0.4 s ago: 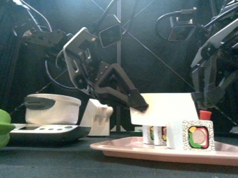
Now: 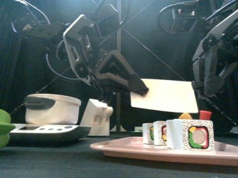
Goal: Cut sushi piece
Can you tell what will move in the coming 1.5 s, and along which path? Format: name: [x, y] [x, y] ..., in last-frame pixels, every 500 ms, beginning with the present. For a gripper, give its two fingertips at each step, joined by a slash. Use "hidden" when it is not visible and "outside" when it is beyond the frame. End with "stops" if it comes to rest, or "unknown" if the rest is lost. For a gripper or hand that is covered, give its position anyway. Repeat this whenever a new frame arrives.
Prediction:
toy cleaver with pale blade: [167, 95] [176, 100] [176, 108] [174, 123]
toy sushi roll piece: [191, 135] [191, 135] [191, 136] [201, 136]
robot's left gripper: [142, 86]/[143, 81] [145, 93]/[145, 89] [144, 100]/[144, 96] [142, 117]/[142, 114]
robot's right gripper: [202, 89]/[196, 93] [216, 87]/[207, 92] [219, 97]/[210, 101] [222, 111]/[212, 115]

